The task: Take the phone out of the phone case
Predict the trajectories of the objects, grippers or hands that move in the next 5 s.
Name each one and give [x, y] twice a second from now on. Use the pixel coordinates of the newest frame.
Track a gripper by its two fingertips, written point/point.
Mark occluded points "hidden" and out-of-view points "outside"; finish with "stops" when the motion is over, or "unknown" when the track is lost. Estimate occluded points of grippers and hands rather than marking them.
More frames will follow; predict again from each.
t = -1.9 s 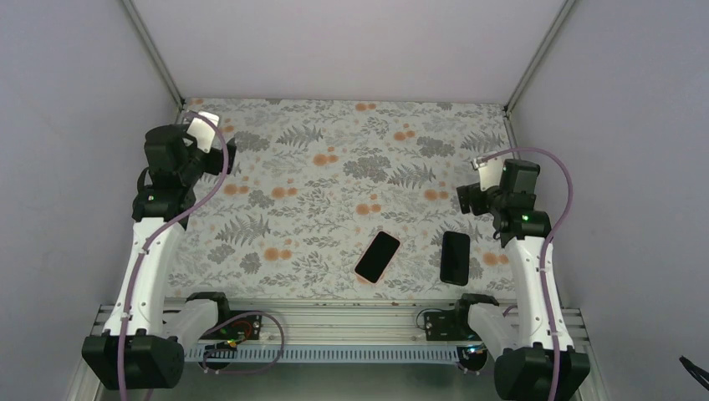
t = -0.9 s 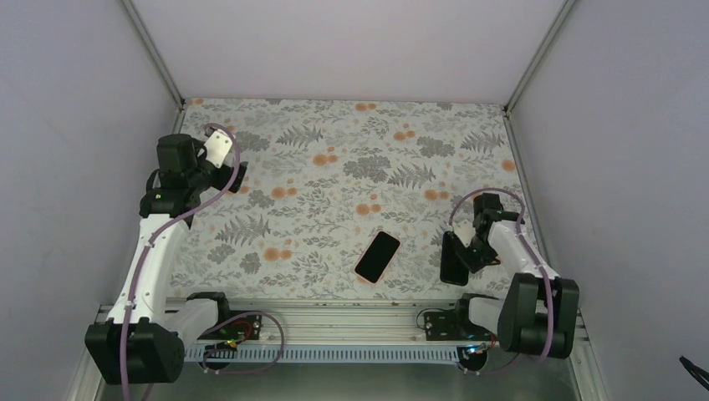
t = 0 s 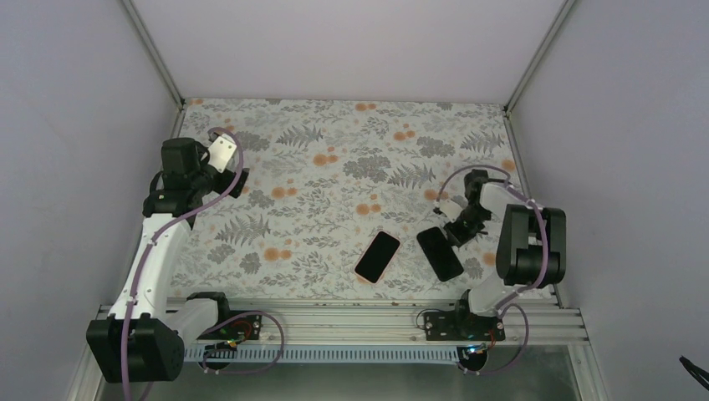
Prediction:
dark blue smartphone: [440, 254] [431, 255] [429, 256] [429, 256] [429, 257] [417, 236] [389, 198] [349, 197] [327, 206] [322, 200] [316, 196]
black phone case: [440, 254] [431, 255] [429, 256] [429, 256] [429, 257] [417, 236] [389, 198] [349, 197] [327, 206] [322, 200] [316, 196]
robot's left gripper: [214, 151]/[247, 170] [208, 150]/[243, 169] [216, 152]/[249, 173] [219, 152]/[251, 172] [220, 155]/[252, 175] [234, 148]/[261, 171] [238, 148]/[264, 170] [240, 152]/[265, 174] stops
robot's right gripper: [450, 244]/[451, 243] [419, 222]/[428, 213] [423, 264]/[440, 243] [427, 276]/[445, 253] [433, 271]/[446, 253] [425, 259]/[438, 241] [392, 200]/[404, 183] [343, 208]/[350, 188] [342, 226]/[349, 199] [346, 212]/[356, 184] [330, 179]/[343, 152]

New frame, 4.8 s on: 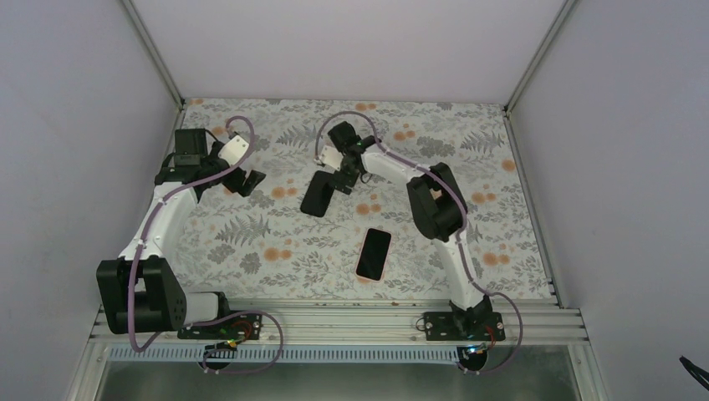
dark blue smartphone: [318, 194] [313, 202] [307, 209] [305, 216] [303, 220] [300, 224] [301, 224] [303, 223] [325, 217] [312, 217] [294, 206]
black phone case: [318, 194] [313, 202] [307, 209] [305, 216] [303, 220] [300, 224] [301, 224] [303, 223] [325, 217] [312, 217] [294, 206]
robot's left gripper: [239, 154]/[264, 176] [229, 155]/[255, 175] [228, 158]/[253, 178] [229, 159]/[254, 179] [229, 163]/[254, 182] [227, 163]/[253, 183] [220, 165]/[248, 184] [223, 165]/[250, 184] [245, 173]/[263, 187] [264, 181]/[277, 189] [280, 186]/[288, 192]
robot's right gripper: [339, 188]/[352, 161] [313, 181]/[324, 154] [307, 196]/[319, 170] [312, 213]/[321, 190] [309, 233]/[321, 210] [298, 239]/[312, 213] [299, 238]/[314, 212] [303, 234]/[316, 213] [322, 224]/[334, 202] [311, 225]/[321, 200] [289, 205]/[301, 180]

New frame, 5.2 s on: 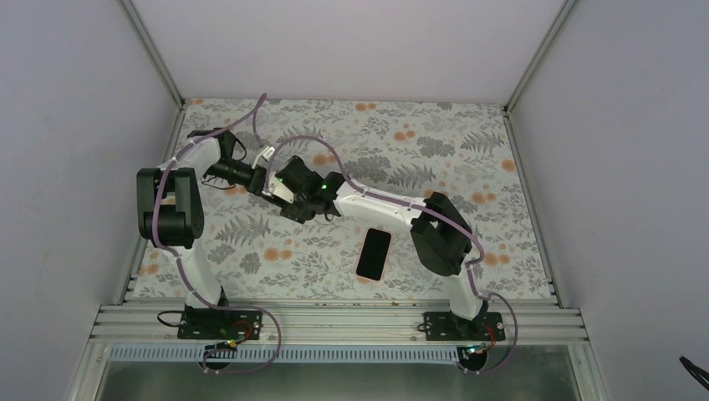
dark blue smartphone: [288, 204] [288, 206] [283, 192] [284, 189] [285, 188] stops
black phone case: [288, 204] [288, 206] [283, 192] [284, 189] [285, 188] stops
robot's left gripper: [283, 187]/[288, 191] [285, 193]/[285, 194] [275, 184]/[276, 186] [277, 182]/[277, 184] stops
robot's right gripper: [288, 209]/[299, 184] [287, 213]/[300, 181] [327, 192]/[337, 167] [321, 197]/[329, 177] [320, 193]/[330, 174] [321, 197]/[328, 179] [321, 189]/[329, 172] [318, 176]/[326, 160] [332, 187]/[338, 171] [326, 191]/[331, 176] [324, 192]/[329, 178]

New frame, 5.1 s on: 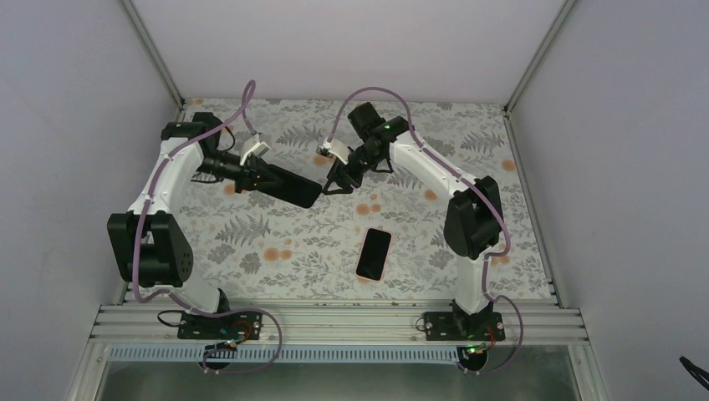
robot's right gripper: [325, 193]/[329, 179] [324, 194]/[328, 180] [321, 187]/[326, 174] [321, 178]/[326, 165] [321, 176]/[327, 164] [346, 149]/[355, 137] [330, 192]/[334, 174] [328, 194]/[331, 177] [326, 191]/[331, 175] [322, 191]/[329, 171] [310, 194]/[315, 170]

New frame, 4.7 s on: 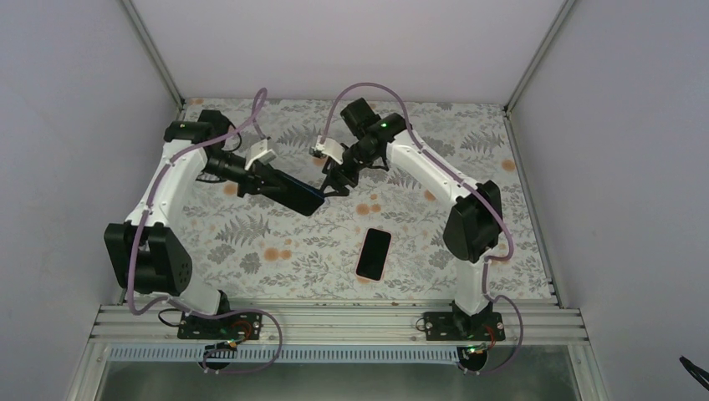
dark blue smartphone: [292, 193] [285, 191] [280, 185] [280, 171] [279, 159] [283, 159] [300, 144] [328, 110] [341, 97] [342, 93] [341, 88]
black phone case: [292, 193] [285, 191] [280, 185] [280, 171] [279, 159] [283, 159] [300, 144] [328, 110] [341, 97] [342, 93] [342, 88]
robot's left gripper: [286, 184]/[286, 186] [280, 174]/[281, 176] [282, 173]/[282, 175] [281, 155]/[281, 157] [279, 145]/[279, 147] [279, 144]/[279, 152] [261, 121]/[269, 156] [288, 114]/[307, 151] [339, 102]/[360, 132] [338, 92]/[361, 117] [335, 92]/[359, 112]
robot's right gripper: [319, 196]/[323, 174] [304, 192]/[308, 168] [288, 206]/[286, 184] [290, 180]/[294, 159] [290, 165]/[291, 157] [294, 163]/[294, 162] [318, 136]/[318, 136] [344, 104]/[346, 104] [354, 97]/[356, 97] [354, 96]/[355, 95] [355, 92]/[356, 92]

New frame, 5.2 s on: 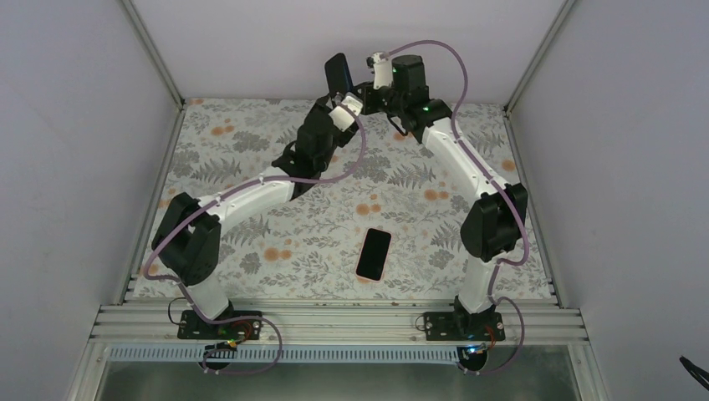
dark blue smartphone: [341, 84] [332, 80] [336, 75] [342, 87] [309, 107] [278, 169] [285, 177] stops
black phone case: [342, 84] [333, 80] [337, 75] [344, 86] [384, 114] [380, 162] [406, 177] [412, 181] stops
robot's left gripper: [329, 94]/[352, 109] [332, 91]/[343, 97] [332, 90]/[334, 90] [339, 98]/[340, 99] [306, 115]/[307, 116] [280, 175]/[280, 177] [286, 173]/[286, 175] [296, 182]/[301, 209] [277, 128]/[298, 166] [253, 143]/[278, 176] [246, 146]/[272, 178]
robot's right gripper: [351, 91]/[352, 91] [342, 90]/[343, 90] [342, 91]/[343, 90] [354, 97]/[355, 97] [398, 122]/[399, 122] [390, 168]/[391, 168] [417, 178]/[420, 177] [438, 182]/[464, 169] [376, 252]/[386, 218] [392, 275]/[386, 239] [384, 275]/[375, 240]

